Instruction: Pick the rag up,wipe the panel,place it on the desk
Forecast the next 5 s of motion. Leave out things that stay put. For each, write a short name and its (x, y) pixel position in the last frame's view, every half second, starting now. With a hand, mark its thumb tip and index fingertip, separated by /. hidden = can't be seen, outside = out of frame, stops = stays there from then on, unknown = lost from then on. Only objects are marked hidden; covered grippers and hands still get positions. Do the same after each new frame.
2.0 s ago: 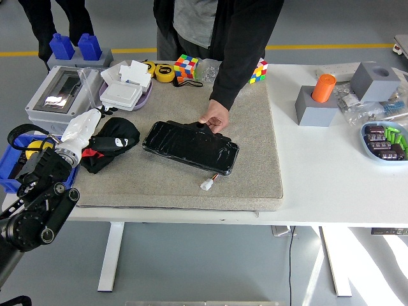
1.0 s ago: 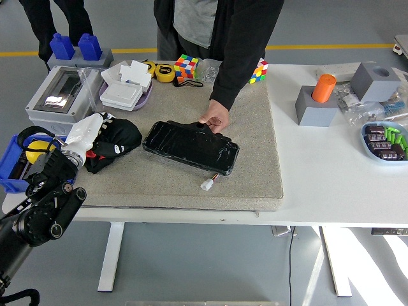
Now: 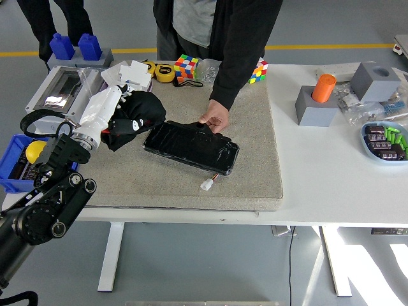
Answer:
black rag with red patch: (135, 118) (139, 132) (158, 137) (191, 151) (217, 159) (204, 154) (168, 135) (141, 127) (162, 136) (198, 153) (210, 157)
left white robot hand: (142, 123)/(133, 95) (148, 136)/(140, 108) (168, 142)/(162, 113) (201, 161)/(201, 130) (226, 170)/(230, 140) (213, 161)/(215, 131) (177, 141)/(172, 112) (150, 131)/(142, 103) (171, 140)/(166, 112) (208, 160)/(209, 131) (220, 165)/(222, 136)

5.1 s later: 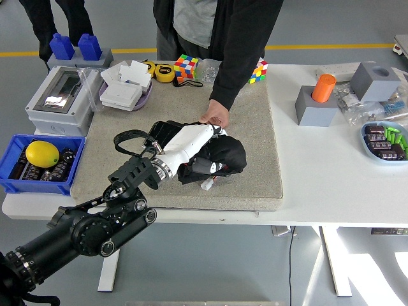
black rag with red patch: (212, 157) (187, 143) (156, 130) (132, 122) (123, 118) (139, 130) (171, 142) (203, 154) (202, 152) (166, 134) (125, 124)
left white robot hand: (222, 166)/(225, 136) (196, 150)/(194, 121) (165, 135)/(159, 107) (141, 125)/(130, 98) (132, 120)/(116, 94) (148, 134)/(138, 106) (181, 147)/(177, 119) (212, 162)/(214, 132) (212, 160)/(213, 130) (176, 139)/(171, 111) (134, 127)/(123, 100)

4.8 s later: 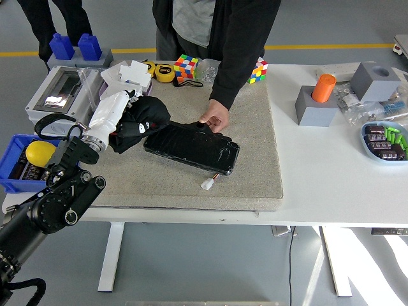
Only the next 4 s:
black rag with red patch: (140, 122) (103, 128) (108, 139) (109, 144) stops
left white robot hand: (149, 126)/(140, 98) (112, 129)/(97, 103) (118, 136)/(102, 106) (112, 113)/(84, 88) (74, 97)/(52, 83) (65, 95)/(43, 84) (66, 96)/(44, 83) (68, 97)/(48, 85) (72, 98)/(52, 86)

